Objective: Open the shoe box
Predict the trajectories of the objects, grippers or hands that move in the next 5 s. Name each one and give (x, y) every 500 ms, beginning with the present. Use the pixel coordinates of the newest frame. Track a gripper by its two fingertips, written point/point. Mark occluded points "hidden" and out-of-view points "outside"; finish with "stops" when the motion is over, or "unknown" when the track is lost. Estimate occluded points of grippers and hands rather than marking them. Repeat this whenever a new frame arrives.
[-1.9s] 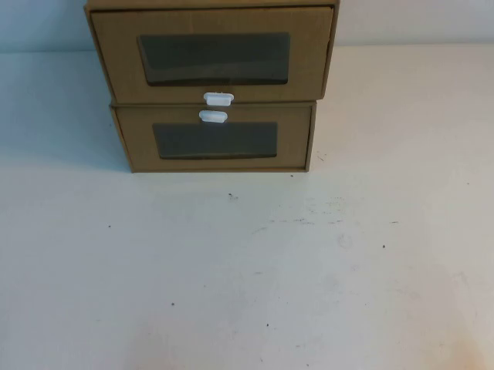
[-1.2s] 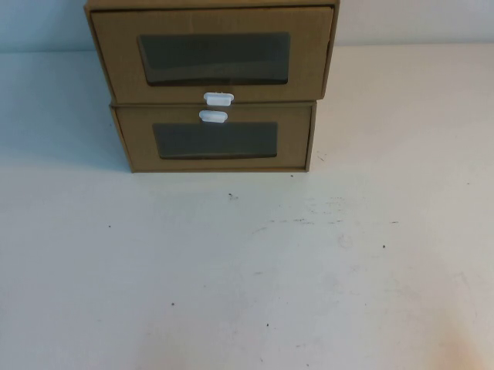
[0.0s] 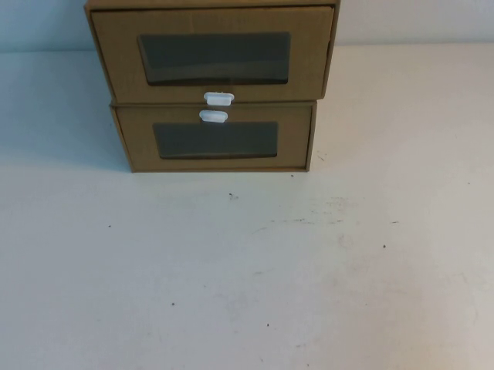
brown cardboard shoe box drawer: (214, 54) (214, 54) (215, 61) (214, 56) (214, 54) (215, 59) (216, 66) stops
left gripper: outside outside outside (46, 40)/(12, 69) outside outside (172, 16)/(172, 3) (181, 14)/(180, 2) (188, 12)/(187, 2) stops
right gripper: outside outside outside (457, 100)/(446, 168) (419, 40)/(383, 172) (338, 42)/(304, 164) (248, 96)/(238, 146) (246, 89)/(236, 136) (244, 84)/(234, 126) (244, 86)/(234, 122) (246, 83)/(234, 117)

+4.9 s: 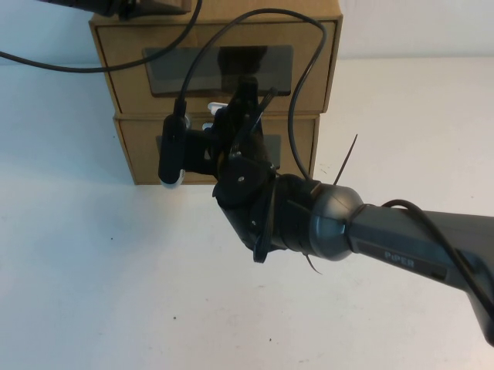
brown cardboard shoe box drawer: (216, 66) (216, 66) (217, 66) (218, 66) (218, 65) (217, 64) (216, 69) (214, 76) (212, 84) (211, 89) (211, 89)
left gripper: (188, 11)/(187, 2) (191, 20)/(191, 5) (192, 19)/(192, 5) (193, 19)/(193, 4) (194, 18)/(194, 4) (195, 14)/(195, 3) (195, 9)/(195, 2) (194, 3)/(192, 0) stops
right gripper: (246, 83)/(234, 117) (246, 83)/(234, 117) (246, 87)/(233, 116) (247, 90)/(232, 114) (247, 92)/(231, 112) (245, 88)/(230, 107) (242, 99)/(229, 118) (239, 119)/(226, 141) (246, 140)/(232, 166) (253, 153)/(237, 184) (248, 149)/(233, 175)

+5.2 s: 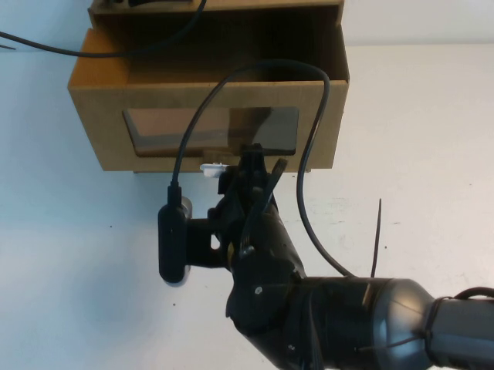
brown cardboard shoe box drawer: (211, 89) (211, 89) (212, 104) (213, 107) (213, 110) (212, 106) (211, 98) (211, 99) (208, 111) (203, 118) (205, 119)
left gripper: (193, 1)/(191, 0) (193, 1)/(191, 0) (197, 12)/(197, 2) (198, 14)/(198, 3) (198, 14)/(198, 3) (196, 11)/(196, 2) (194, 4)/(194, 0) (194, 3)/(194, 0) (196, 9)/(196, 1) (194, 3)/(193, 0) (193, 1)/(191, 0)
right gripper: (250, 151)/(235, 176) (220, 66)/(185, 158) (284, 51)/(269, 34) (240, 76)/(231, 61) (218, 131)/(208, 118) (211, 117)/(194, 100) (231, 117)/(205, 90) (215, 148)/(192, 125) (218, 181)/(204, 155) (218, 213)/(203, 181) (224, 224)/(210, 196)

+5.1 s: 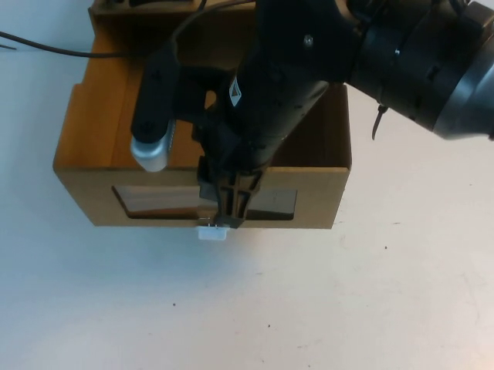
left gripper: (193, 1)/(191, 0) (193, 1)/(191, 0) outside outside outside outside outside outside (4, 345)/(0, 353) stops
right gripper: (226, 225)/(212, 198) (226, 158)/(187, 128) outside outside outside outside outside outside outside outside outside

